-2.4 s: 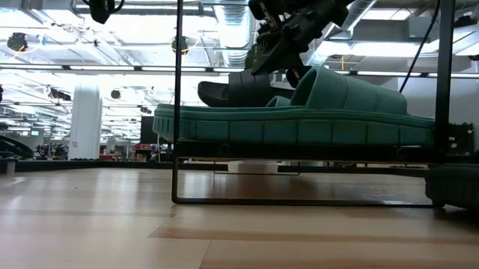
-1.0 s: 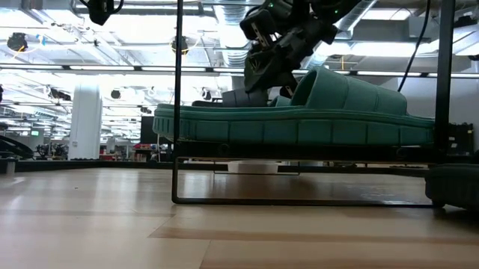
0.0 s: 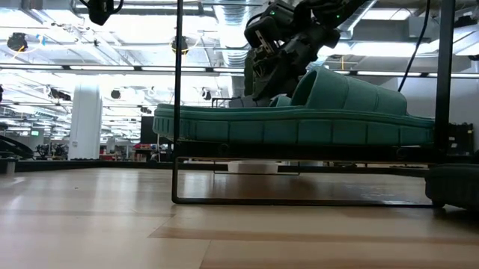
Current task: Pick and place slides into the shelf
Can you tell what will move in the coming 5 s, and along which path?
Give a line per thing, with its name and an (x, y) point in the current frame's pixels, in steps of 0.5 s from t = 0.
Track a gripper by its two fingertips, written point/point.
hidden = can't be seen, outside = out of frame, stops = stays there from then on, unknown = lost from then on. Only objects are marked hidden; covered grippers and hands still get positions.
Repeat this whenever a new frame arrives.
robot's right gripper: (257, 99)/(258, 100) (256, 98)/(259, 102) (256, 98)/(259, 103) (256, 97)/(260, 104) (254, 95)/(263, 109) (256, 98)/(268, 115) (266, 84)/(277, 100) (315, 7)/(321, 23) outside outside/(451, 1) outside

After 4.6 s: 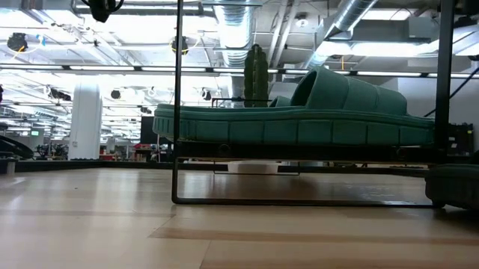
black slide sandal: (458, 186) (458, 186) (458, 186) (459, 178) (460, 169) (461, 168) (466, 153) (454, 100) (418, 73) (383, 46) (325, 46)
robot's right gripper: outside/(472, 10) outside outside outside outside outside outside outside outside outside (363, 40)/(363, 40)

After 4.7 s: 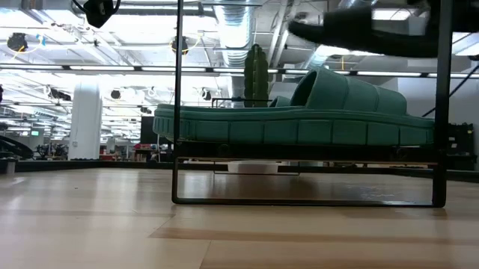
black slide sandal: (368, 35) (297, 53) (258, 73) (246, 91) (250, 98) (251, 99) (249, 103) hidden hidden hidden hidden
robot's right gripper: (430, 49)/(430, 49) (335, 52)/(335, 52) (301, 84)/(301, 84) (293, 95)/(293, 95) (298, 99)/(298, 99) (298, 99)/(298, 99) (301, 105)/(301, 105) (295, 116)/(295, 116) (301, 117)/(301, 117) (302, 117)/(302, 117) (301, 133)/(301, 133)

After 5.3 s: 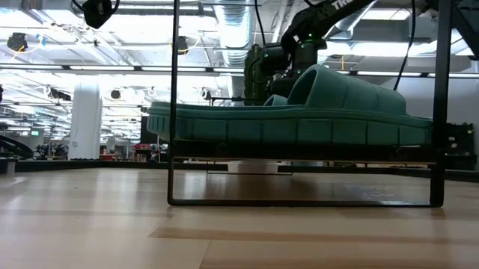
robot's left gripper: outside outside outside outside outside outside (111, 15)/(111, 15) (122, 50)/(122, 50) (120, 59)/(120, 59) stops
robot's right gripper: (297, 134)/(299, 134) (296, 132)/(303, 135) (290, 67)/(296, 74) outside outside/(358, 7) outside/(386, 16) (392, 37)/(380, 52) (376, 69)/(368, 80) stops

